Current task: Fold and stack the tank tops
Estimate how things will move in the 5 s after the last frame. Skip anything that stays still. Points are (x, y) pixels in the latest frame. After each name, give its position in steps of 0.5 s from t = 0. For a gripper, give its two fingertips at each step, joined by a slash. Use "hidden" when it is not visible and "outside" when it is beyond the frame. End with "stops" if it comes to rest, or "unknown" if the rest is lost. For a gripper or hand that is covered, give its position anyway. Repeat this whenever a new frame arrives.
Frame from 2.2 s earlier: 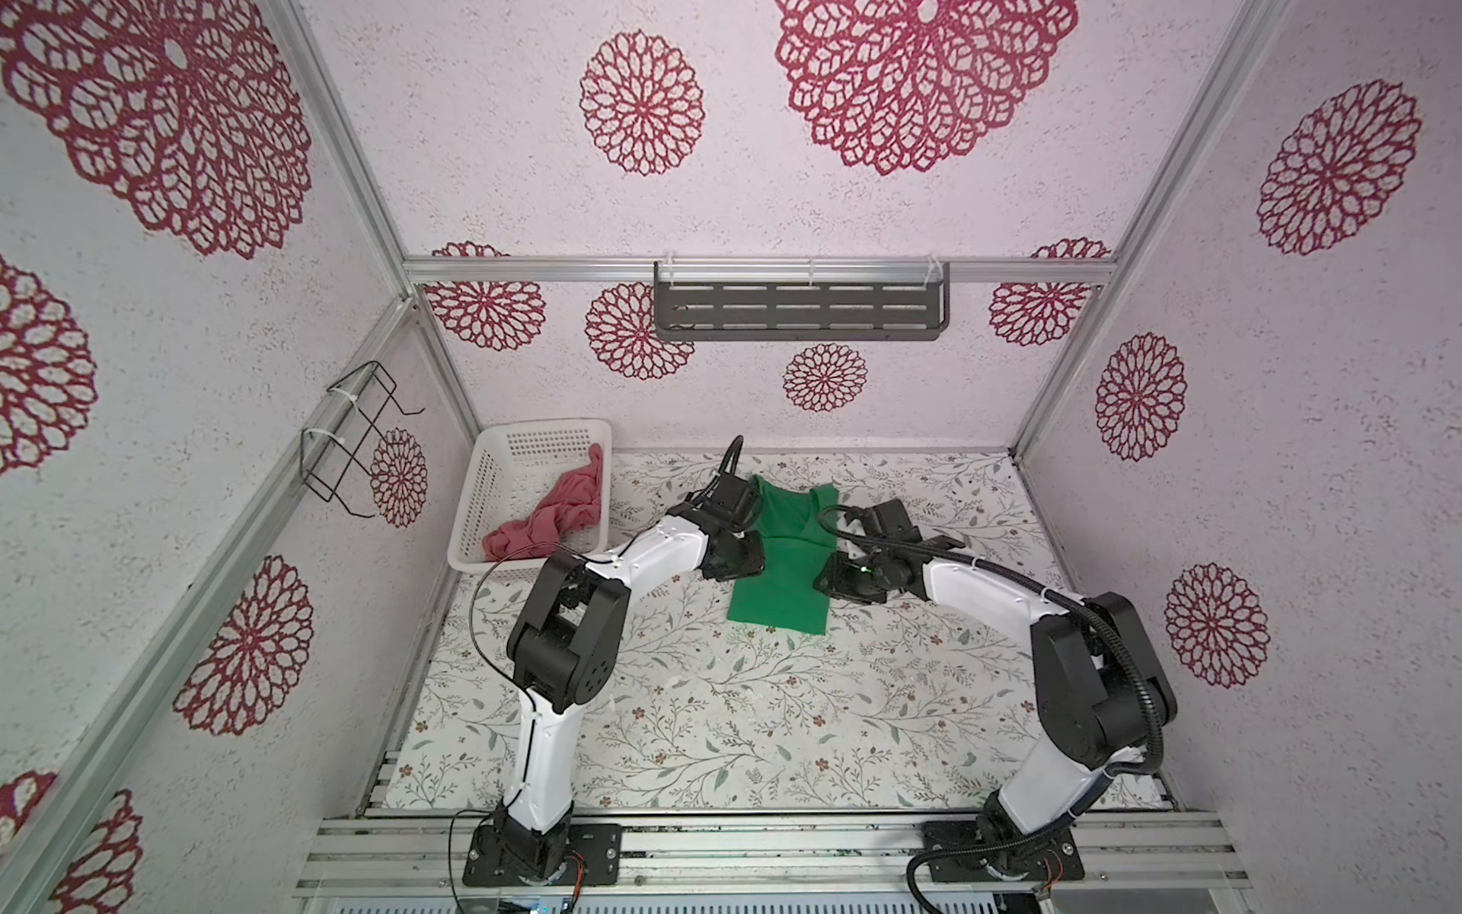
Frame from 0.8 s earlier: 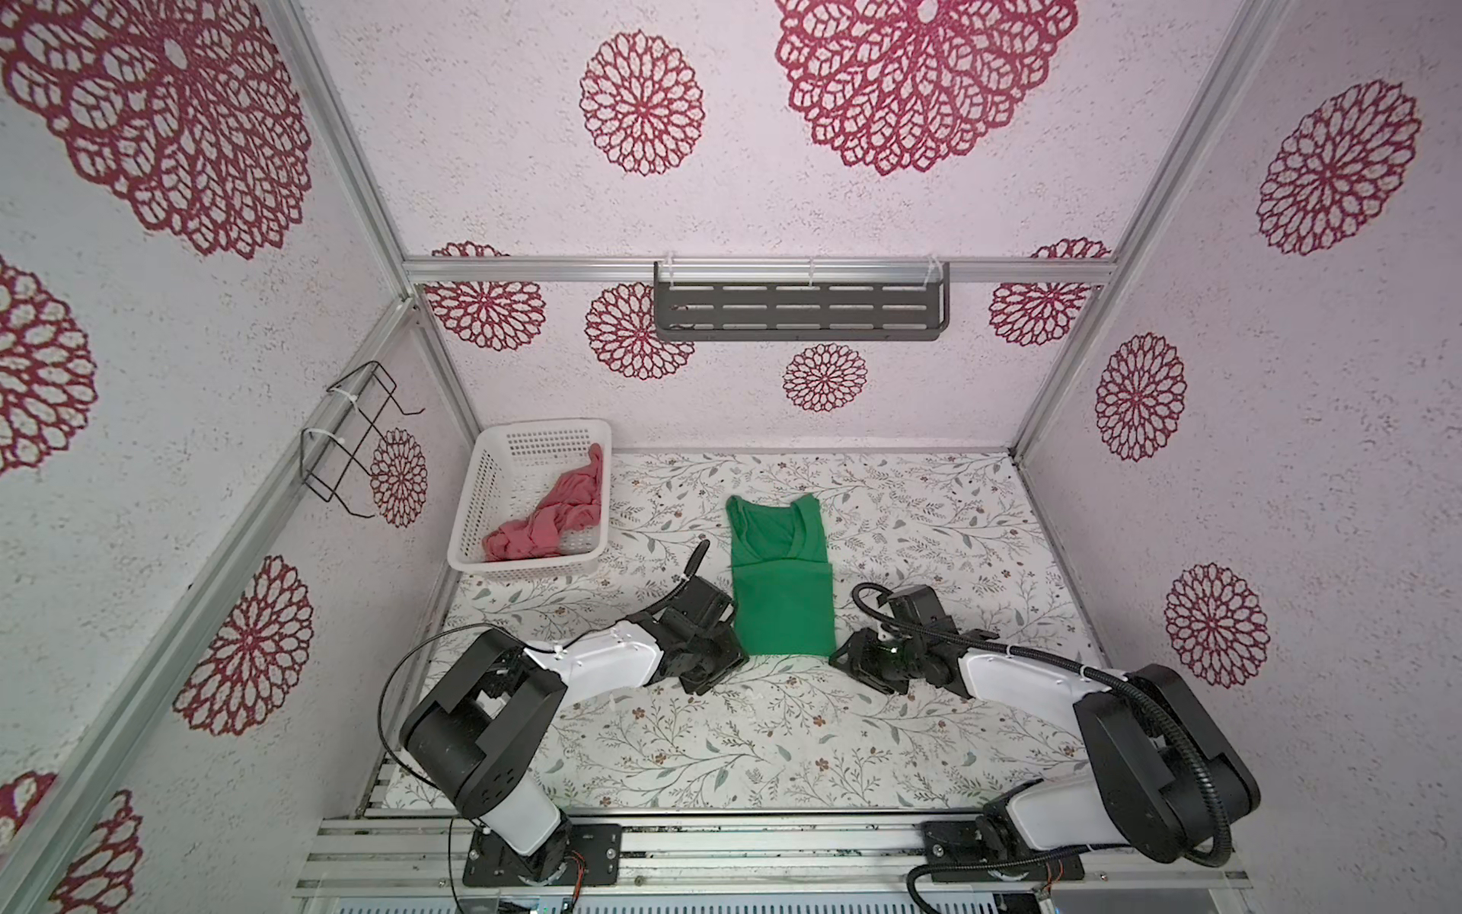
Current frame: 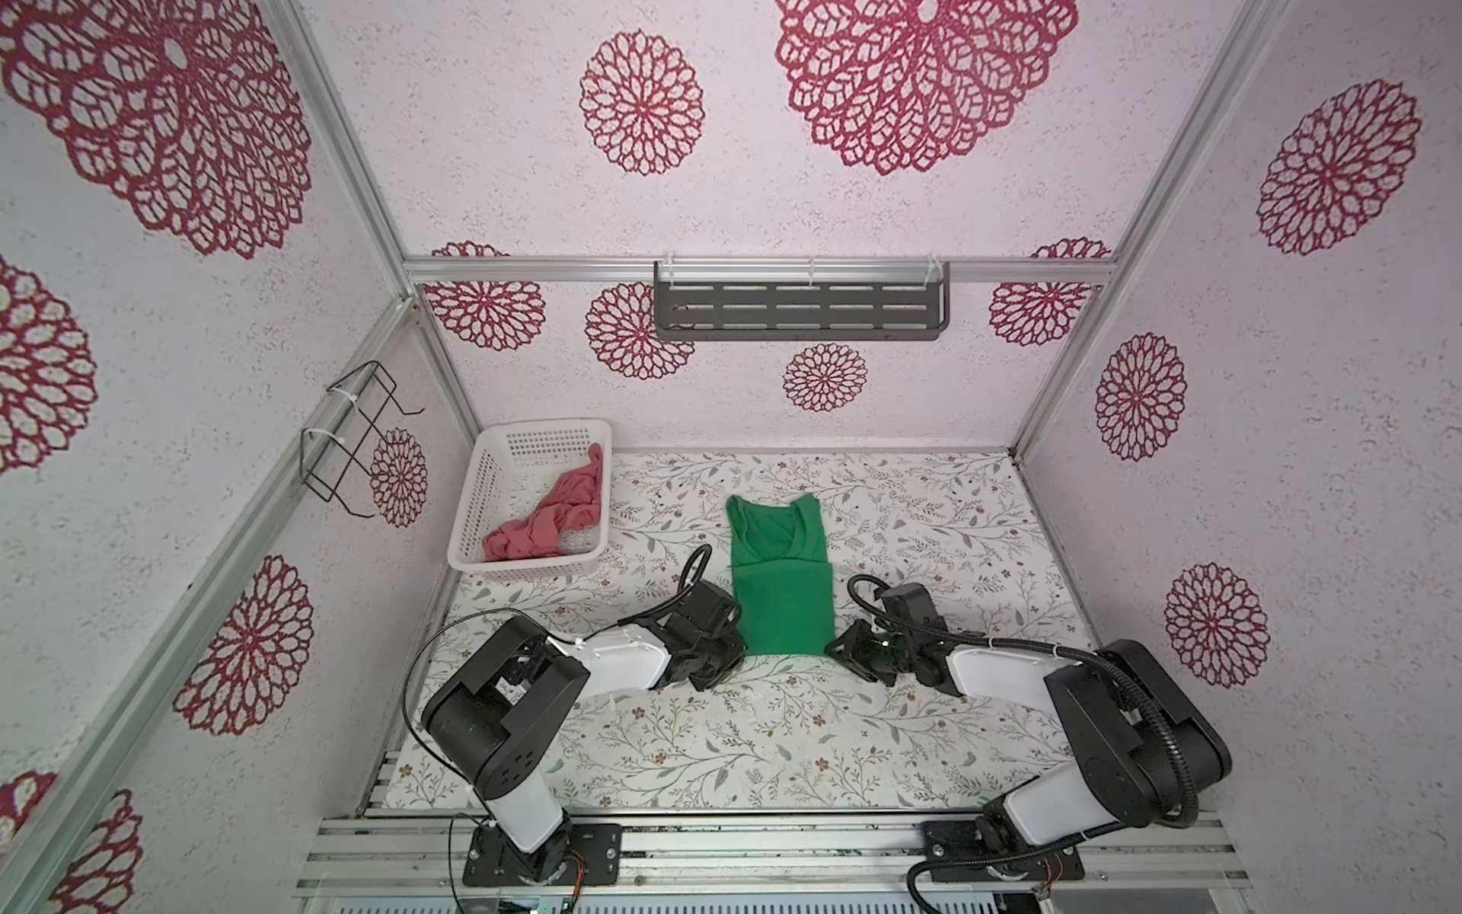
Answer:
robot's left gripper: (738, 660)/(742, 656) (733, 662)/(734, 662) (733, 662)/(733, 662) (733, 593)/(733, 593) (729, 537)/(729, 537) (731, 531)/(731, 531) (713, 521)/(736, 512) (741, 550)/(760, 542) (740, 559)/(761, 551) (745, 565)/(759, 560) (710, 519)/(738, 509)
robot's right gripper: (826, 651)/(834, 657) (832, 653)/(832, 653) (845, 667)/(845, 667) (843, 613)/(844, 613) (845, 559)/(845, 559) (840, 543)/(840, 544) (835, 527)/(851, 531) (809, 551)/(818, 555) (827, 586)/(836, 590) (821, 560)/(829, 563) (837, 544)/(865, 555)

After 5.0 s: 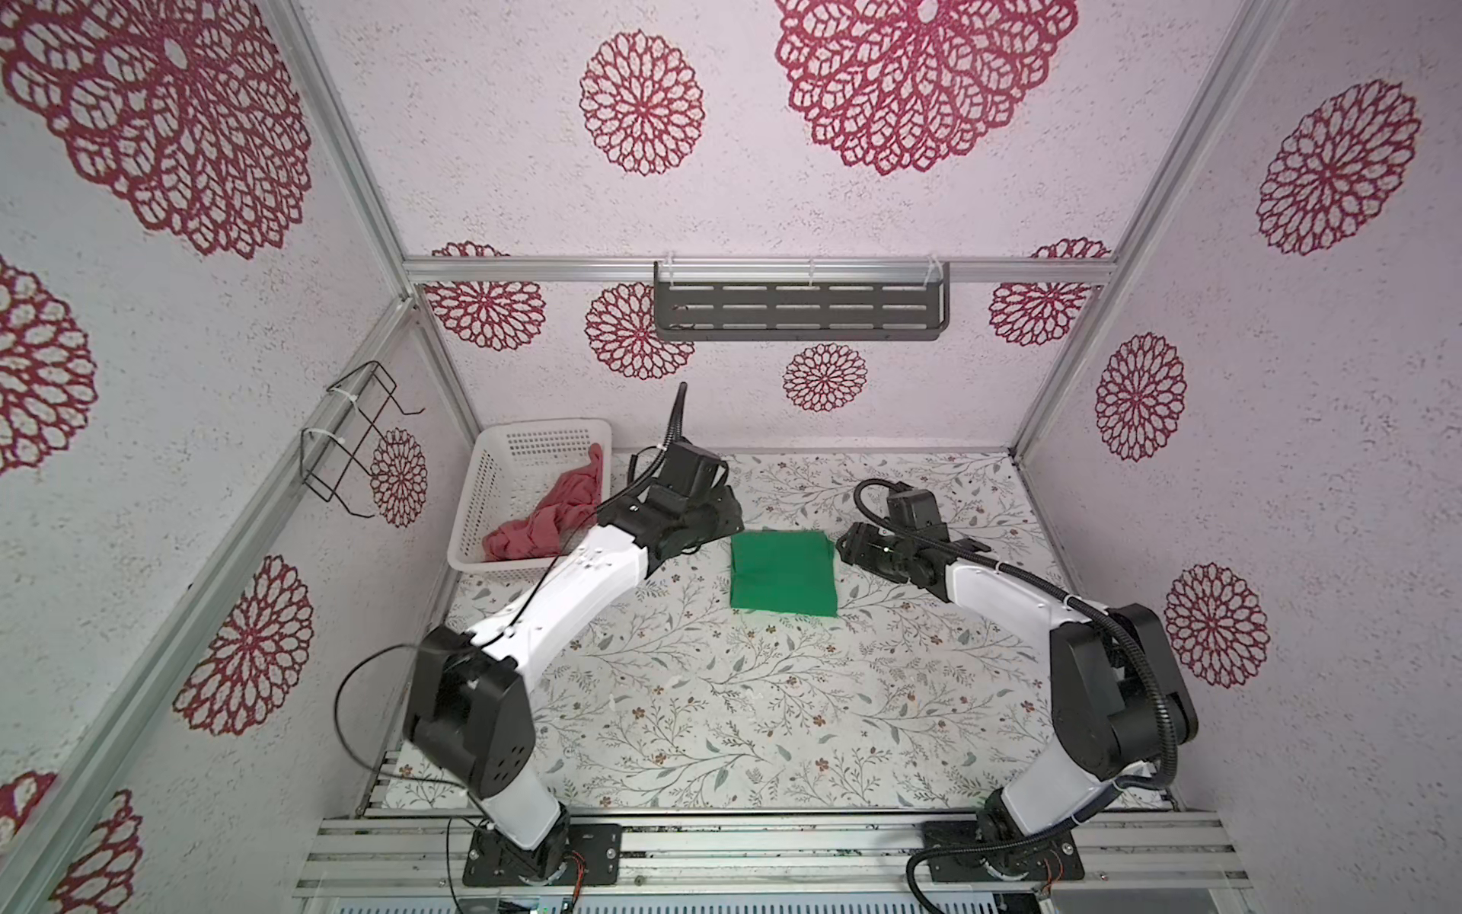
green tank top: (783, 571) (835, 557) (886, 542) (934, 526) (966, 509) stops
red tank top: (551, 516) (551, 516) (551, 516) (551, 516) (551, 516) (551, 516) (551, 516) (551, 516) (551, 516) (549, 513) (634, 486)
robot's left gripper: (710, 519)/(738, 509) (658, 575)/(688, 564) (640, 567)/(670, 554) (632, 572)/(662, 560) (621, 555)/(653, 542) (610, 551)/(643, 537) (598, 566)/(633, 551) (571, 547)/(608, 531) (515, 537)/(549, 521) (540, 516)/(542, 516) (605, 399)/(607, 399)
robot's right gripper: (837, 544)/(865, 555) (812, 587)/(838, 595) (872, 563)/(875, 563) (990, 537)/(992, 538) (1007, 517)/(1019, 521) (998, 482)/(1030, 493) (923, 524)/(939, 529) (925, 493)/(950, 503) (907, 491)/(948, 502) (896, 555)/(935, 564) (895, 554)/(929, 566)

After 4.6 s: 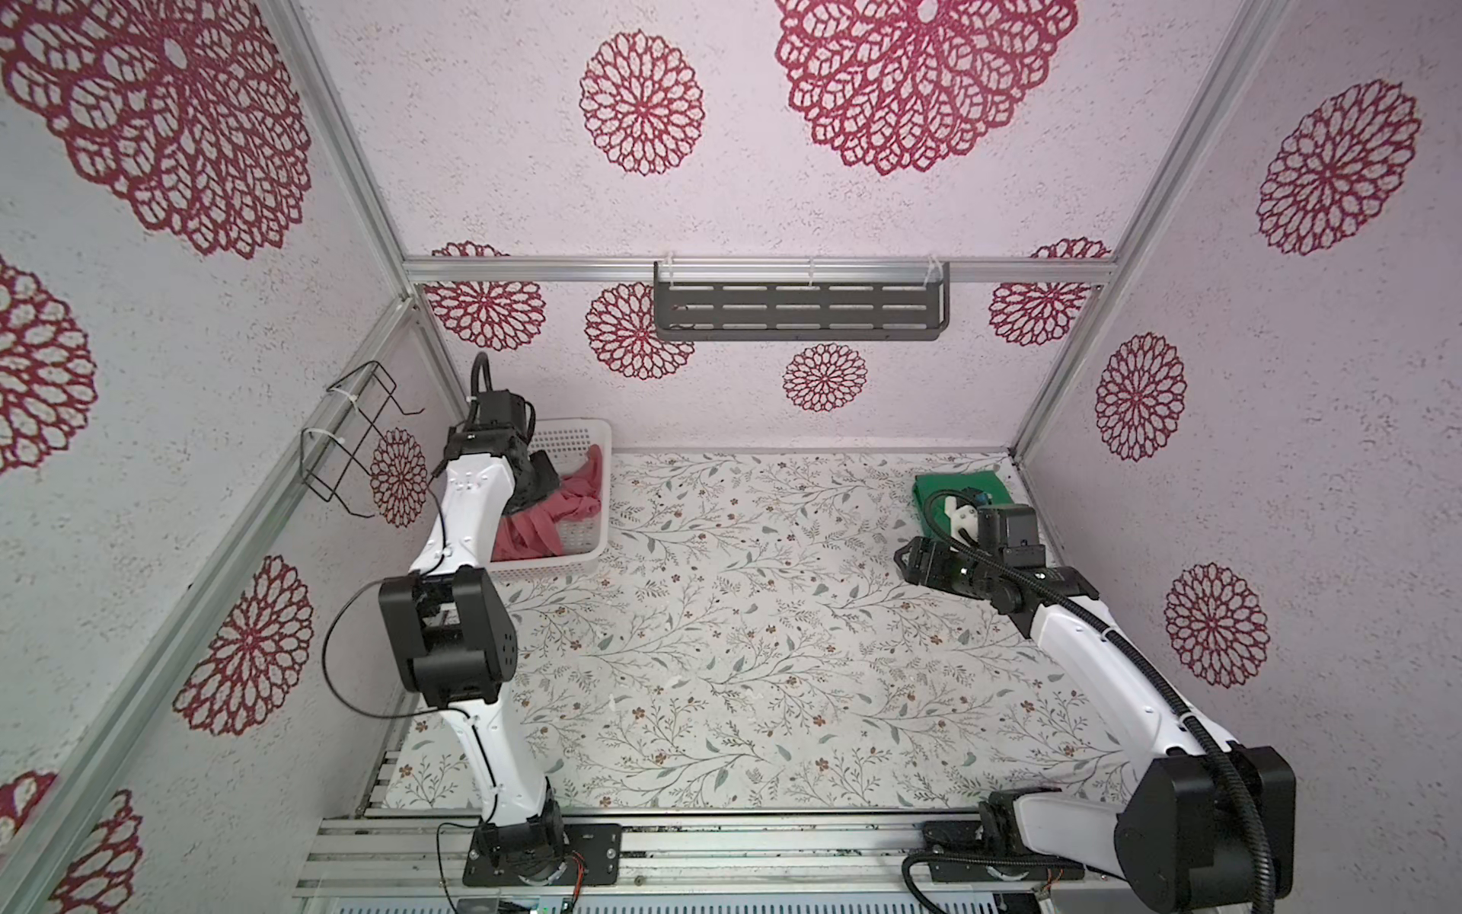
red tank top: (548, 512) (655, 479) (738, 563) (754, 585) (754, 585) (759, 585) (779, 560) (800, 542) (816, 578) stops
robot's left gripper: (538, 494)/(540, 493) (615, 404)/(618, 403) (671, 536)/(706, 528) (661, 608)/(689, 600) (661, 636)/(687, 629) (679, 561)/(681, 561) (629, 453)/(631, 453) (613, 447)/(615, 447) (658, 495)/(691, 490) (770, 575)/(798, 577) (791, 601)/(792, 601)
robot's right gripper: (897, 556)/(935, 565) (896, 554)/(930, 565) (904, 570)/(941, 582) (890, 605)/(906, 610) (847, 604)/(873, 611) (882, 583)/(882, 583) (954, 530)/(955, 530) (974, 513)/(974, 513) (936, 547)/(936, 547) (929, 568)/(929, 568) (929, 576)/(930, 577)

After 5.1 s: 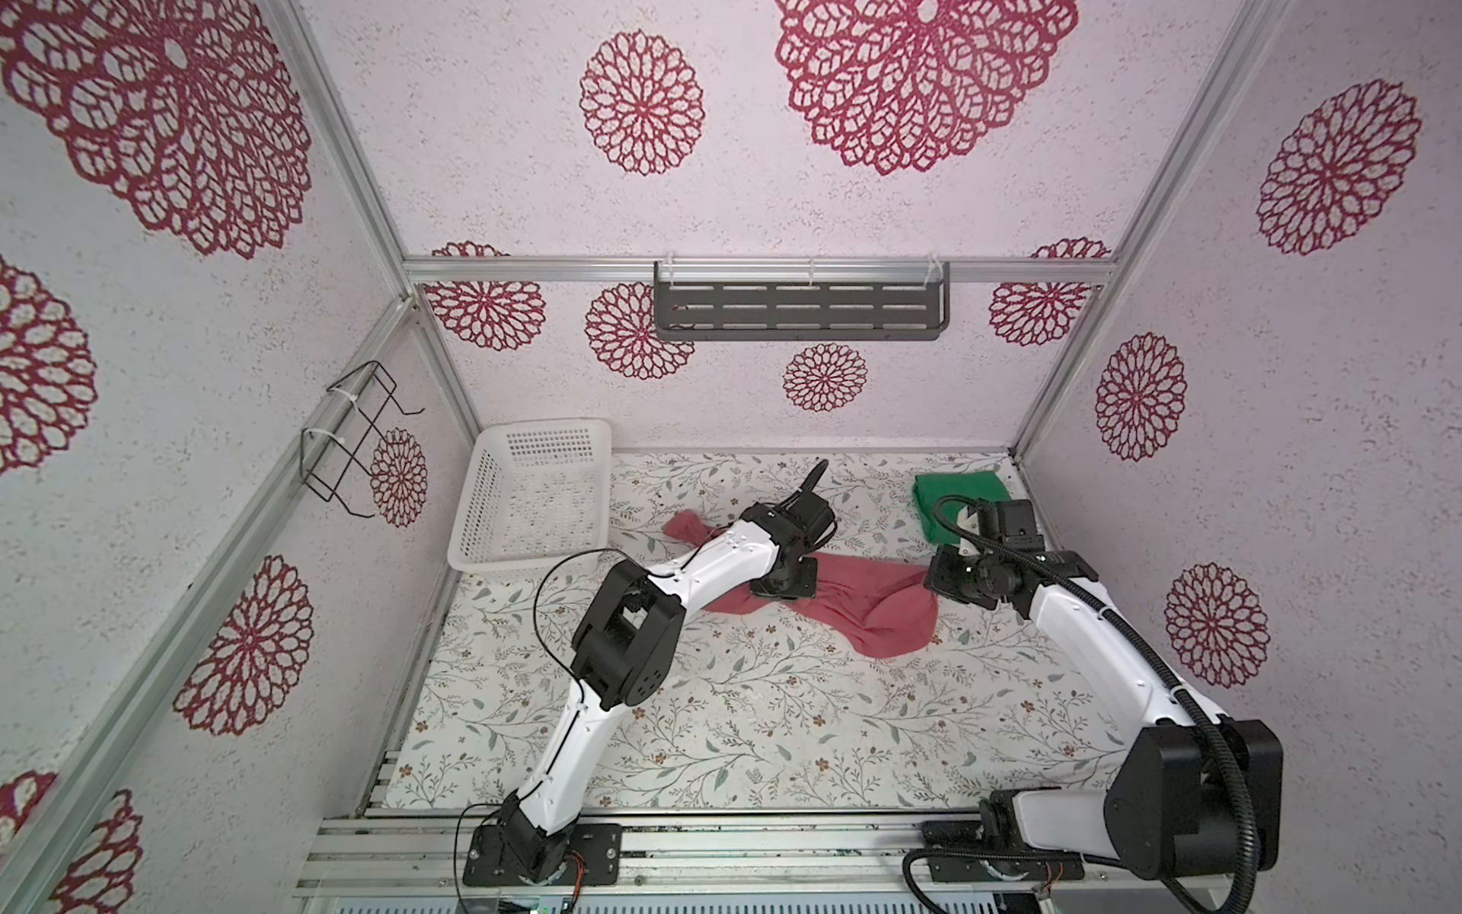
red tank top: (818, 583) (818, 583) (818, 583) (815, 583) (770, 585) (774, 606) (781, 606) (781, 606) (781, 606) (774, 625) (785, 624)
robot's left gripper: (789, 593)/(790, 593) (716, 511)/(719, 511) (789, 598)/(810, 602) (784, 560)/(785, 560) (683, 519)/(684, 519) (640, 536)/(676, 543) (719, 630)/(750, 630) (743, 649)/(744, 649) (745, 653)/(751, 653) (717, 664)/(718, 664) (772, 613)/(791, 618)
robot's right gripper: (931, 576)/(931, 577) (937, 574)/(937, 574) (937, 574)/(937, 574) (935, 577)/(935, 577) (866, 601)/(866, 601) (870, 603)/(889, 608) (876, 597)/(894, 596) (890, 591)/(891, 591) (882, 610)/(893, 610) (877, 646)/(877, 646) (904, 656)/(904, 656)

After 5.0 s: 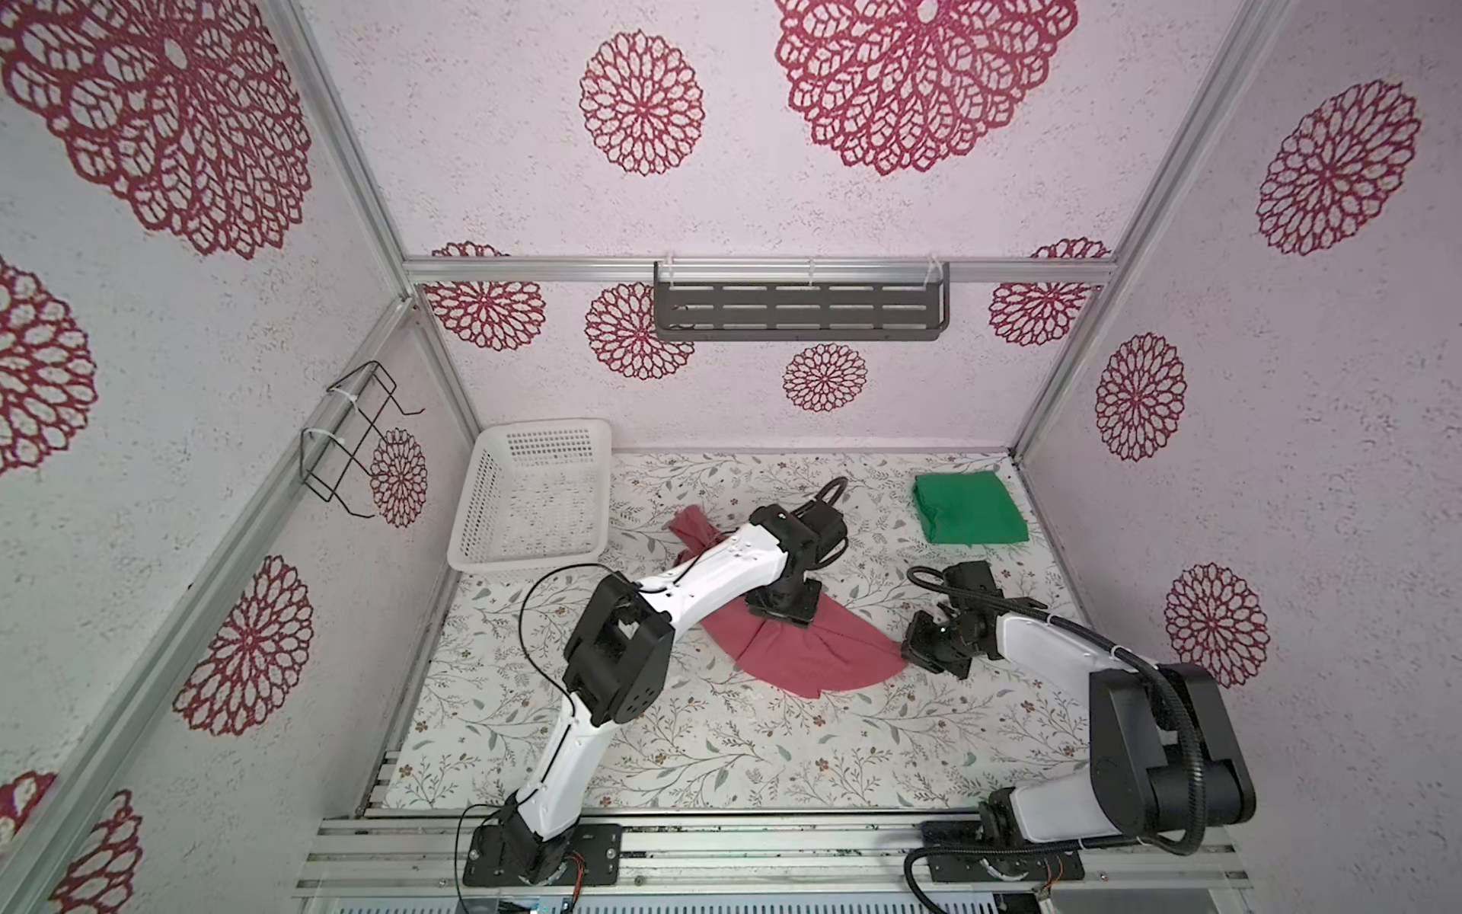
red tank top: (786, 624) (786, 624) (786, 624) (786, 624) (783, 586) (798, 518) (788, 596) (776, 616) (768, 625) stops
robot's left gripper: (773, 616)/(798, 623) (735, 646)/(759, 648) (749, 654)/(768, 654) (758, 658)/(759, 658) (743, 512)/(744, 512) (637, 476)/(638, 476) (703, 528)/(703, 528) (671, 649)/(671, 649) (667, 644)/(668, 644) stops
robot's right gripper: (904, 655)/(904, 655) (900, 647)/(900, 647) (893, 635)/(907, 642) (892, 637)/(906, 640) (911, 508)/(911, 508) (975, 436)/(976, 436) (914, 508)/(914, 508) (777, 598)/(793, 595) (832, 606)/(834, 606) (790, 614)/(806, 613) (791, 627)/(803, 626)

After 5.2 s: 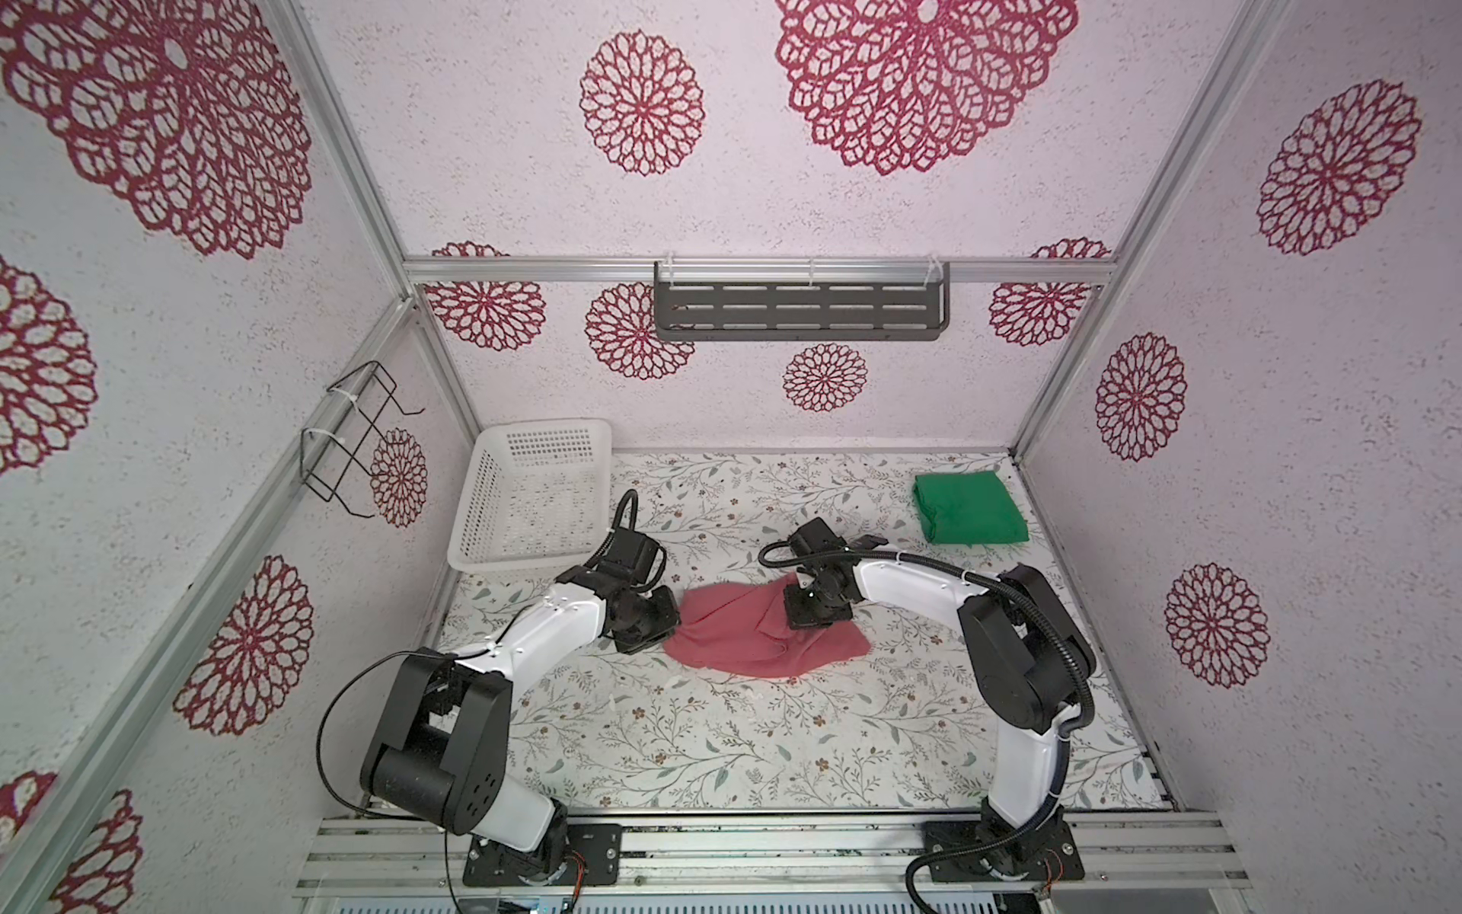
red tank top: (768, 626) (783, 632) (796, 643) (802, 656) (793, 630) (779, 567) (785, 528) (777, 472) (791, 448) (784, 579) (787, 620)
robot's left gripper: (672, 632)/(672, 631) (674, 561)/(674, 561) (697, 654)/(697, 654) (707, 656)/(707, 655) (713, 607)/(714, 607) (711, 474)/(711, 474) (696, 424)/(696, 424) (710, 363)/(710, 363) (686, 352)/(686, 351) (704, 701)/(704, 701) (702, 697)/(702, 696)
robot's right gripper: (797, 621)/(798, 621) (829, 576)/(829, 576) (871, 666)/(878, 666) (860, 666)/(873, 666) (858, 626)/(859, 626) (894, 527)/(894, 527) (933, 491)/(934, 491) (898, 415)/(898, 415) (938, 383)/(939, 383) (913, 662)/(914, 662) (935, 693)/(935, 693)

